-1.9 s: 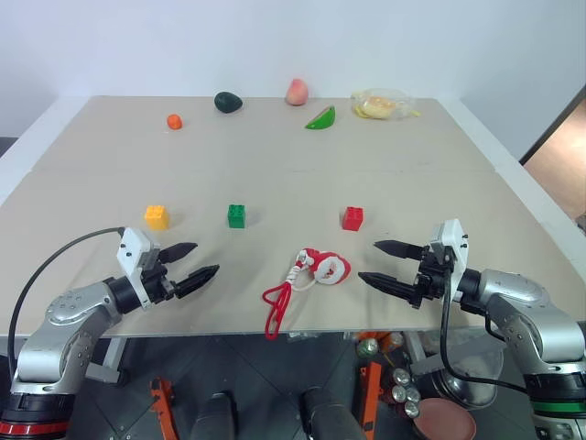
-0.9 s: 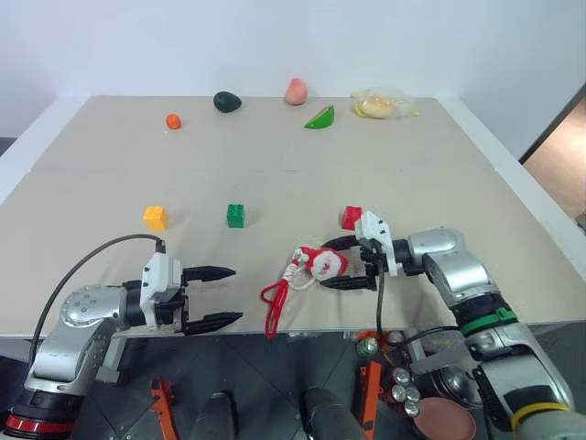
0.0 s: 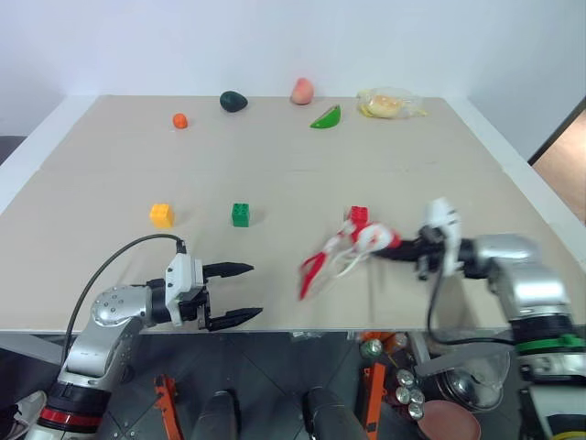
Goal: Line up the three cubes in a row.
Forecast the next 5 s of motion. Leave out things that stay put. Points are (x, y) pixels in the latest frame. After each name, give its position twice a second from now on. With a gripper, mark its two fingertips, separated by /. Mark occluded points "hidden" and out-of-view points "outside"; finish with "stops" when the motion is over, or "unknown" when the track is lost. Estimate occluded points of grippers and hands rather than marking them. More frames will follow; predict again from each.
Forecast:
red and white knitted pouch: (359, 246) (458, 190) (458, 192) (459, 194) (460, 194) (459, 194) (457, 194) (453, 192) stops
red cube: (358, 218) (349, 215) (349, 215) (350, 215) (351, 215) (351, 215) (349, 215) (339, 213) (341, 222) (340, 244) (332, 250)
green cube: (241, 214) (233, 215) (233, 215) (234, 215) (234, 215) (234, 215) (234, 215) (231, 215) stops
yellow cube: (162, 215) (153, 218) (153, 218) (155, 218) (156, 218) (156, 218) (154, 218) (151, 219) stops
left gripper: (255, 268)/(264, 309) (263, 267)/(270, 307) (262, 269)/(271, 309) (258, 270)/(268, 310) (252, 270)/(263, 308) (252, 266)/(265, 304) (251, 263)/(266, 301) (250, 261)/(265, 298) (249, 262)/(264, 299) (239, 268)/(251, 307) (231, 273)/(242, 313)
right gripper: (374, 244)/(371, 252) (461, 181)/(457, 189) (466, 172)/(443, 171) (407, 191)/(382, 209) (374, 208)/(355, 236) (366, 210)/(347, 235) (362, 206)/(342, 229) (346, 211)/(335, 225) (346, 222)/(339, 235) (345, 240)/(341, 258) (336, 239)/(333, 264)

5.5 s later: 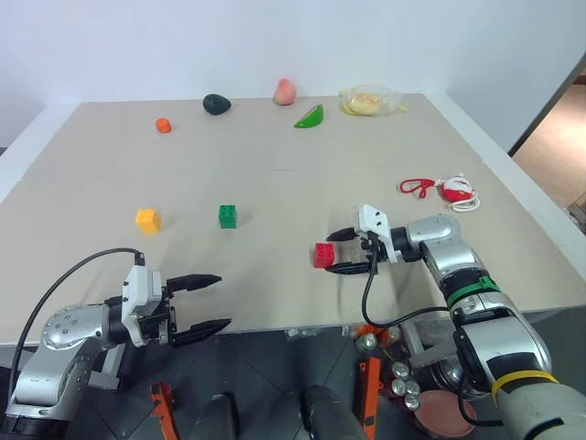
red and white knitted pouch: (449, 191) (450, 191) hidden hidden (463, 195) (465, 196) (468, 197) (467, 197) (470, 197) stops
red cube: (323, 256) (325, 256) (330, 256) (332, 257) (333, 257) (335, 257) stops
green cube: (228, 216) (228, 216) (234, 215) (237, 214) (239, 213) (241, 212) (244, 211) (246, 209) (259, 188) (251, 255) (270, 255)
yellow cube: (147, 221) (148, 219) (155, 218) (158, 216) (160, 215) (163, 215) stops
left gripper: (223, 279)/(232, 320) (208, 249)/(228, 273) (209, 233)/(235, 247) (213, 223)/(242, 233) (218, 213)/(248, 221) (222, 212)/(251, 220) (227, 211)/(254, 218) (234, 208)/(254, 214) (250, 189)/(268, 196) (251, 249)/(256, 268) (269, 249)/(275, 268)
right gripper: (326, 238)/(325, 269) (358, 223)/(357, 257) (353, 183)/(345, 217) (338, 190)/(330, 225) (322, 212)/(319, 248) (322, 211)/(319, 247) (322, 210)/(319, 246) (323, 209)/(319, 246) (325, 208)/(320, 246) (345, 212)/(341, 249) (358, 223)/(352, 261)

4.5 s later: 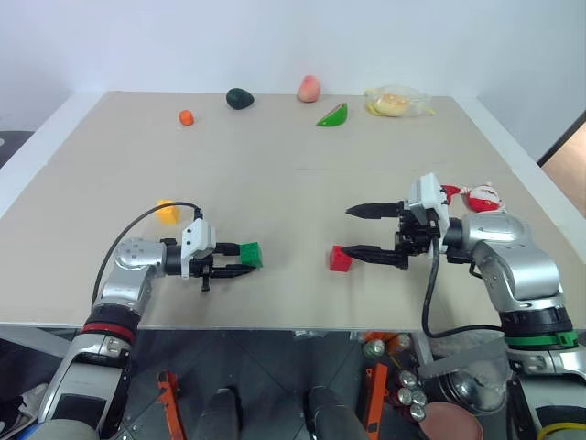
red and white knitted pouch: (474, 199) (472, 198) (474, 199) (472, 199) (472, 199) (472, 199) (471, 199) (467, 197) (465, 196) stops
green cube: (251, 255) (270, 255) (280, 257) (292, 256) (295, 255) (295, 254) (294, 254) (292, 254) stops
left gripper: (251, 249)/(256, 268) (269, 249)/(275, 268) (278, 250)/(282, 268) (290, 250)/(295, 268) (294, 248)/(298, 266) (293, 247)/(296, 266) (288, 245)/(289, 273) (252, 232)/(260, 266) (185, 230)/(217, 245) (154, 227)/(194, 233) (150, 217)/(185, 222)
right gripper: (345, 212)/(341, 249) (358, 223)/(352, 261) (360, 227)/(353, 264) (360, 227)/(353, 263) (360, 226)/(352, 262) (360, 225)/(352, 262) (359, 225)/(352, 262) (355, 211)/(344, 247) (336, 185)/(320, 219) (325, 184)/(309, 218) (326, 186)/(311, 221)

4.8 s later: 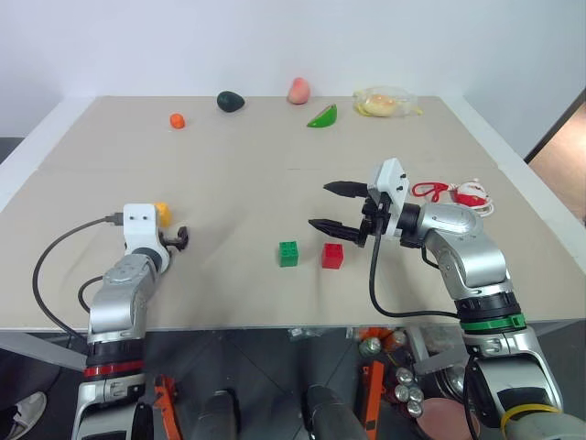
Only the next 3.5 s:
yellow cube: (159, 214) (170, 205) (195, 187) (217, 222) (240, 258) stops
left gripper: (145, 222)/(184, 227) (158, 209)/(187, 214) (186, 188)/(208, 192) (213, 220)/(228, 232) (241, 252)/(248, 271) (243, 247)/(248, 268) (244, 241)/(246, 271) (241, 241)/(244, 279)
right gripper: (323, 186)/(308, 221) (331, 186)/(315, 220) (343, 188)/(327, 221) (354, 194)/(336, 227) (365, 201)/(346, 233) (368, 199)/(347, 231) (368, 195)/(347, 227) (367, 190)/(347, 223)

